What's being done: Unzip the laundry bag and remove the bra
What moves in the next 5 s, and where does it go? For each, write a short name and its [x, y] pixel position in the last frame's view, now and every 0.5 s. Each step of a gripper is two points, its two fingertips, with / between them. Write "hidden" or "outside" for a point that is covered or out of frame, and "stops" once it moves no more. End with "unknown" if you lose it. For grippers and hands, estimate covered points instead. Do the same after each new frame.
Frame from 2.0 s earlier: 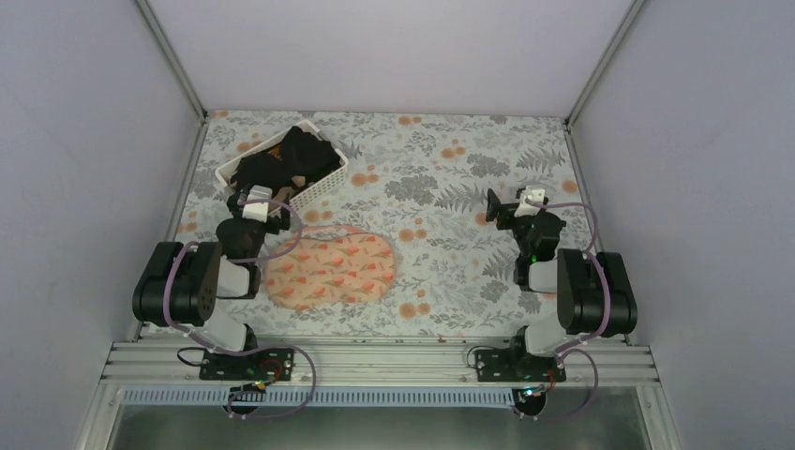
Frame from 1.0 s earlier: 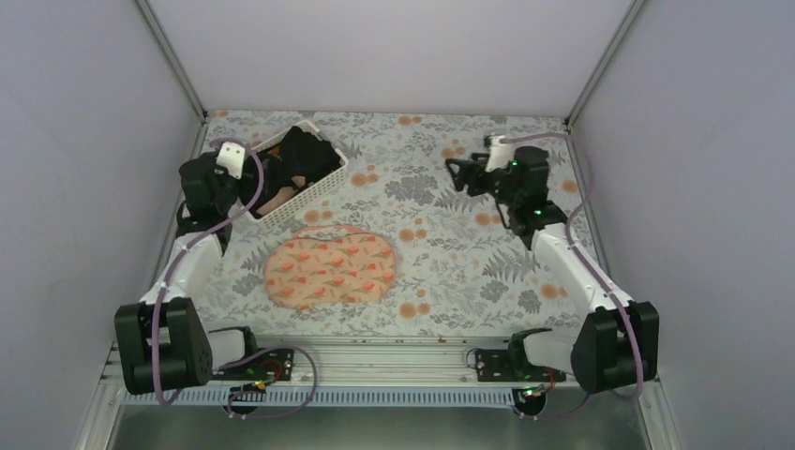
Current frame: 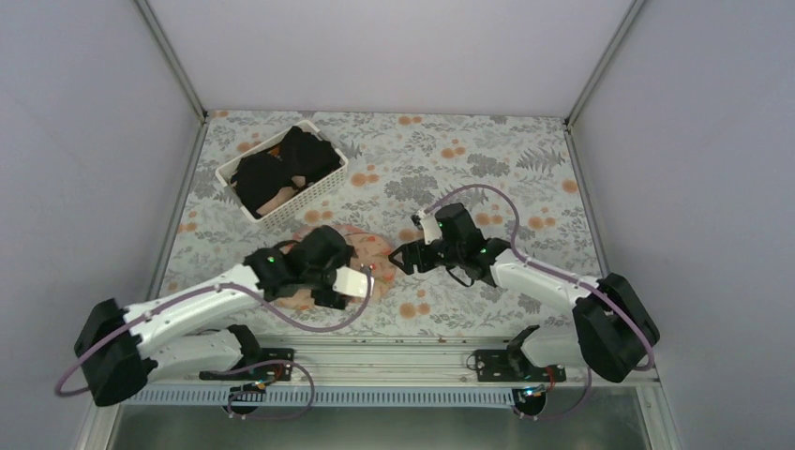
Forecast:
robot's left gripper: [355, 256]/[350, 294] [362, 276]/[358, 307] [358, 290]/[358, 301] [367, 266]/[367, 268] [364, 266]/[364, 267] [364, 265]/[364, 266] [364, 265]/[364, 267] [365, 268]/[365, 269] [358, 272]/[358, 274] [355, 276]/[355, 277] [359, 267]/[356, 289]
robot's right gripper: [389, 258]/[412, 250] [398, 253]/[422, 243] [398, 253]/[422, 244] [396, 263]/[411, 252] [380, 284]/[394, 274] [374, 275]/[386, 267] [379, 269]/[381, 268] [384, 273]/[385, 272] [383, 281]/[385, 279] [384, 280]/[385, 279] [395, 274]/[396, 273]

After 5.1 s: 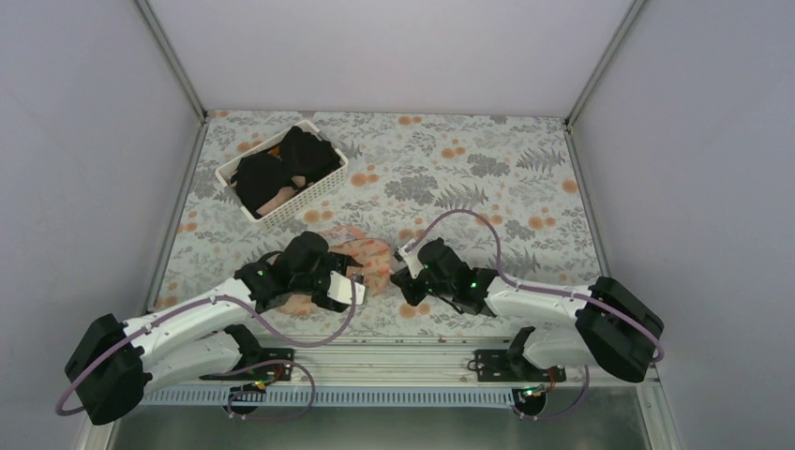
peach patterned mesh laundry bag: [332, 267] [326, 269] [335, 259] [350, 245] [353, 244] [344, 241] [351, 240] [360, 238] [373, 242] [370, 252] [369, 252]
robot's left gripper: [361, 266]/[356, 298] [363, 277]/[363, 299] [361, 282]/[361, 284] [367, 274]/[367, 275] [361, 266]/[355, 298] [357, 275]/[356, 299] [352, 277]/[352, 281] [352, 278]/[352, 279] [352, 271]/[350, 286] [355, 273]/[352, 301] [351, 268]/[351, 284]
robot's right gripper: [391, 279]/[392, 278] [367, 286]/[368, 285] [371, 283]/[372, 282] [407, 257]/[408, 257] [397, 280]/[398, 280] [357, 285]/[358, 284] [359, 285]/[360, 284] [384, 275]/[385, 274] [399, 269]/[400, 268] [365, 282]/[366, 281] [359, 279]/[360, 278]

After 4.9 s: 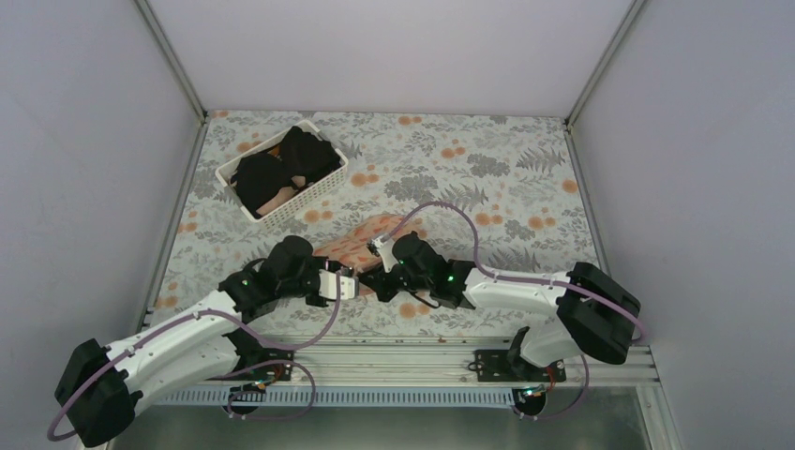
peach patterned mesh laundry bag: [369, 252] [367, 254] [365, 255] [359, 255] [347, 253] [337, 251] [337, 251] [341, 250] [332, 253] [321, 248] [332, 244]
robot's left gripper: [351, 269]/[351, 285] [351, 270]/[351, 272] [346, 276]/[346, 277] [352, 261]/[349, 295] [352, 264]/[352, 286] [352, 266]/[352, 278] [352, 270]/[352, 271] [350, 271]/[350, 273] [355, 274]/[351, 306] [352, 275]/[352, 295] [351, 281]/[351, 282]
robot's right gripper: [359, 279]/[360, 278] [372, 275]/[373, 274] [413, 262]/[414, 261] [388, 279]/[390, 278] [362, 281]/[363, 281] [362, 282]/[363, 281] [375, 276]/[376, 275] [407, 269]/[408, 268] [379, 283]/[380, 283] [355, 288]/[356, 288] [358, 288]/[359, 287]

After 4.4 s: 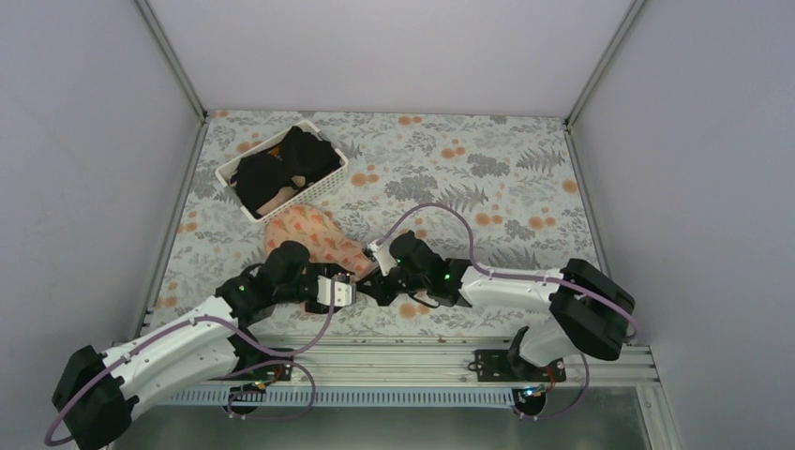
peach patterned mesh laundry bag: [319, 249] [330, 245] [340, 241] [346, 247] [344, 253] [337, 247] [338, 242] [345, 239] [352, 240] [357, 243] [361, 246]
robot's left gripper: [353, 274]/[352, 299] [351, 281]/[351, 285] [351, 283]/[351, 284] [352, 285]/[352, 287] [354, 284]/[349, 312] [349, 280]/[349, 309] [346, 267]/[349, 295] [346, 280]/[346, 281] [350, 285]/[349, 297] [327, 228]/[343, 250] [257, 231]/[289, 224]
robot's right gripper: [356, 287]/[357, 286] [357, 288]/[358, 288] [383, 278]/[384, 277] [396, 276]/[397, 275] [383, 289]/[383, 288] [355, 287]/[355, 286] [354, 287]/[355, 286] [360, 285]/[361, 284] [368, 286]/[369, 285] [393, 287]/[395, 286] [419, 258]/[449, 261]

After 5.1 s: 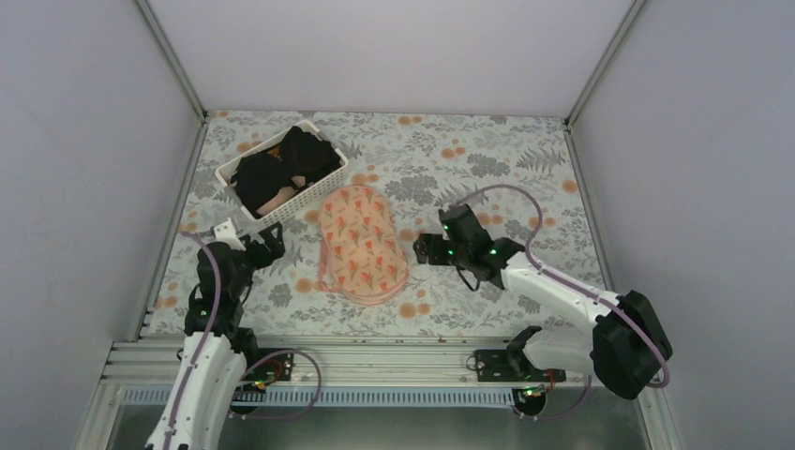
peach patterned mesh laundry bag: [361, 246] [361, 246] [361, 246] [361, 246] [360, 247] [354, 250] [353, 252] [355, 251] [357, 249] [367, 244] [385, 244]
robot's left gripper: [248, 236]/[279, 224] [232, 236]/[260, 219] [232, 235]/[259, 219] [232, 235]/[258, 219] [233, 235]/[259, 219] [233, 235]/[260, 219] [233, 236]/[260, 219] [239, 234]/[265, 219] stops
robot's right gripper: [413, 247]/[443, 248] [318, 281]/[346, 264] [334, 269]/[347, 259] [336, 267]/[351, 256] [342, 262]/[344, 261] [340, 239]/[341, 238] [347, 247]/[349, 245] [339, 260]/[343, 258] [346, 248]/[348, 247] [415, 222]/[416, 222] [438, 225]/[466, 232]

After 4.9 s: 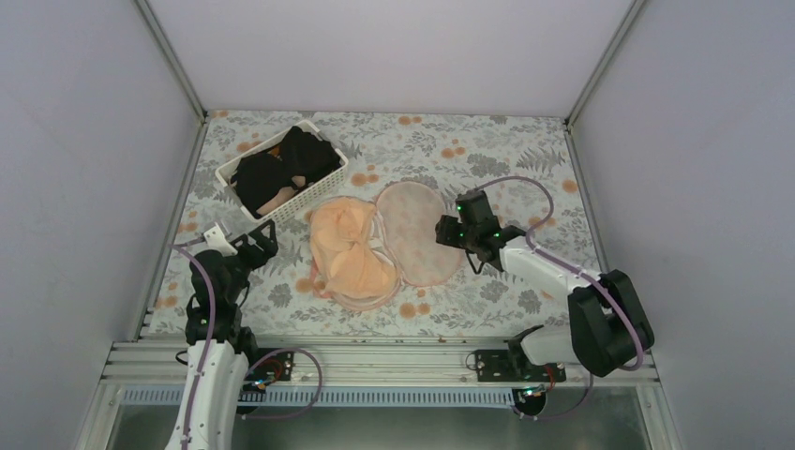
peach patterned mesh laundry bag: [385, 244] [385, 244] [385, 244] [385, 244] [385, 245] [388, 249] [390, 251] [394, 253] [396, 256] [390, 262] [388, 264]
robot's left gripper: [245, 236]/[271, 222] [261, 220]/[285, 210] [303, 189]/[325, 195] [317, 203]/[333, 210] [320, 207]/[333, 214] [331, 205]/[331, 206] [342, 205]/[342, 206] [348, 205]/[348, 206] stops
robot's right gripper: [438, 226]/[459, 231] [421, 226]/[444, 228] [358, 278]/[376, 261] [358, 300]/[367, 273] [359, 295]/[371, 269] [364, 281]/[379, 258] [374, 223]/[389, 202] [371, 204]/[376, 182] [364, 216]/[366, 202] [370, 223]/[373, 203] [384, 221]/[391, 208]

